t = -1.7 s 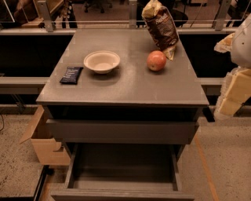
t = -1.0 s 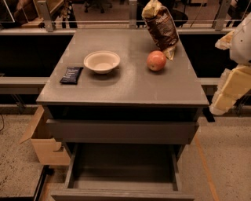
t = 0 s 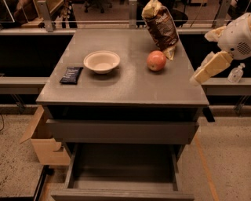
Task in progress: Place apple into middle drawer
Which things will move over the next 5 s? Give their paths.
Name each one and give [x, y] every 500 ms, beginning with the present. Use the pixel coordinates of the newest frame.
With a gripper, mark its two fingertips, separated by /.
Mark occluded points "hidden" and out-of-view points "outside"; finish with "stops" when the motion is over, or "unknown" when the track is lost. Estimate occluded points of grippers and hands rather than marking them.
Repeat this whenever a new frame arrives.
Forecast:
red apple: [156, 61] [156, 61] [156, 61] [156, 61] [156, 61] [156, 61] [156, 61] [156, 61] [157, 60] [157, 58] [156, 55]
robot gripper with yellow fingers: [193, 82]/[206, 36] [187, 80]/[201, 37] [180, 77]/[196, 38] [174, 75]/[191, 39] [167, 72]/[187, 40] [162, 71]/[169, 48] [157, 71]/[162, 51] [152, 71]/[159, 51] [151, 68]/[156, 52] [151, 65]/[155, 53] [151, 62]/[155, 50]

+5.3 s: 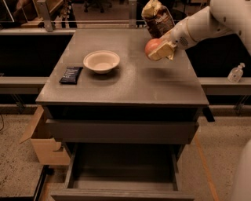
red apple: [156, 49] [158, 49] [158, 53] [164, 64] [170, 80] [174, 97] [176, 115] [173, 126] [171, 136] [165, 147] [160, 155]
robot gripper with yellow fingers: [151, 57]/[154, 44] [153, 58]/[156, 43] [155, 62]/[158, 46] [161, 74]/[163, 56] [167, 92]/[168, 71] [172, 110]/[172, 87] [174, 128]/[174, 105] [170, 137]/[171, 116] [167, 147]/[168, 127] [162, 158]/[163, 140] [156, 166]/[158, 149]

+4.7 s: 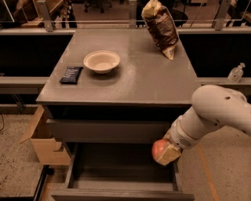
red apple: [163, 150] [158, 158] [156, 162] [154, 164] [152, 167] [149, 171] [146, 171] [143, 170] stops
robot gripper with yellow fingers: [159, 161]/[161, 144] [155, 168]/[156, 151] [151, 170]/[154, 155] [149, 172]/[153, 158] [147, 174]/[151, 161] [145, 177]/[149, 165] [142, 177]/[146, 165] [138, 176]/[142, 165] stops

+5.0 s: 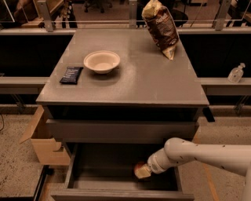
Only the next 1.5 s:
red apple: [142, 170] [144, 171] [146, 173] [147, 178]
robot gripper with yellow fingers: [138, 175]/[141, 164] [136, 179]/[143, 162] [134, 183]/[144, 160] [140, 182]/[153, 156]

